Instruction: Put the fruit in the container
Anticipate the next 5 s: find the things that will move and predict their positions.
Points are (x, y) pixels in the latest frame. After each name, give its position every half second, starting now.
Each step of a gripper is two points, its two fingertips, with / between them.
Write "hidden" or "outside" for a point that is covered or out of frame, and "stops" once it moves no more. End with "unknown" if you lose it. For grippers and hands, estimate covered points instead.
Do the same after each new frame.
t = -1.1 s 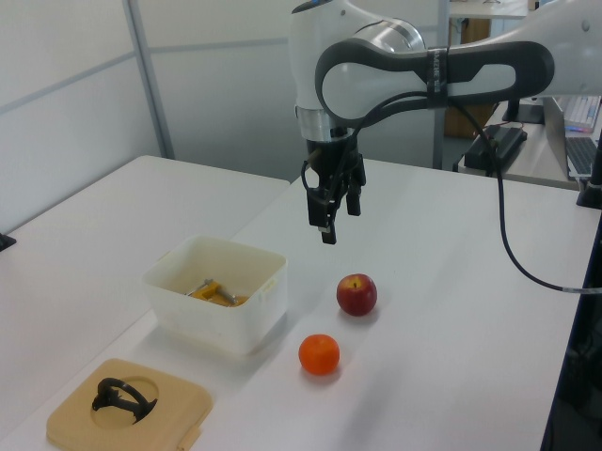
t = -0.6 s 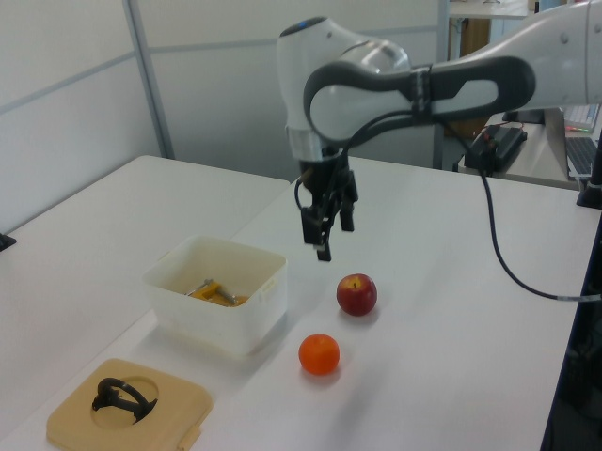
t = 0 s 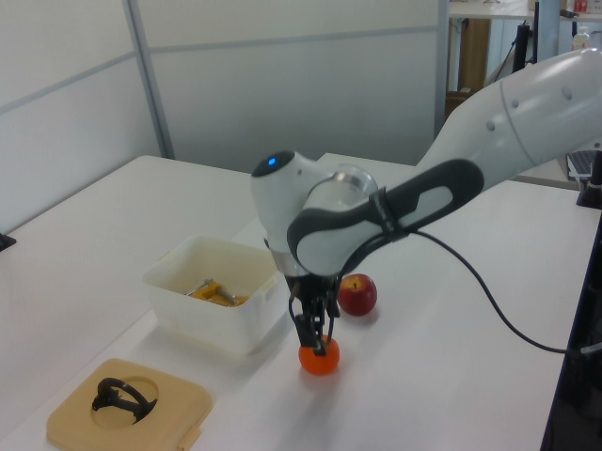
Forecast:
orange: (319, 354) (319, 357) (306, 313) (262, 245) (252, 270) (256, 289) stops
red apple: (357, 295) (357, 295) (357, 295) (357, 295) (357, 295) (357, 295) (357, 295) (357, 295) (357, 293) (333, 257) (286, 247)
gripper: (333, 317)/(320, 352) (324, 341)/(312, 375) (313, 293)/(300, 321) (273, 235)/(251, 259) (262, 254)/(238, 279) (299, 241)/(273, 272) (351, 250)/(343, 280) (361, 278)/(355, 308) (365, 277)/(359, 302) (346, 240)/(337, 264) (282, 212)/(259, 232)

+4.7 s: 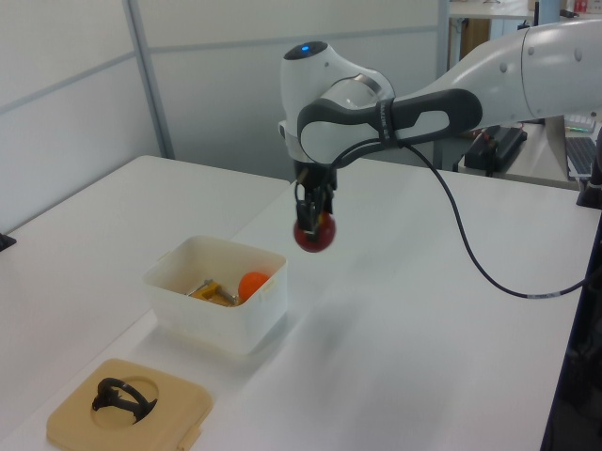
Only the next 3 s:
red apple: (314, 231) (266, 259) (236, 293) (232, 317) stops
gripper: (327, 216)/(314, 240) (262, 225)/(235, 242) (267, 230)/(233, 248) (320, 213)/(296, 238) (344, 201)/(327, 227) (344, 205)/(327, 232) (345, 199)/(328, 226)

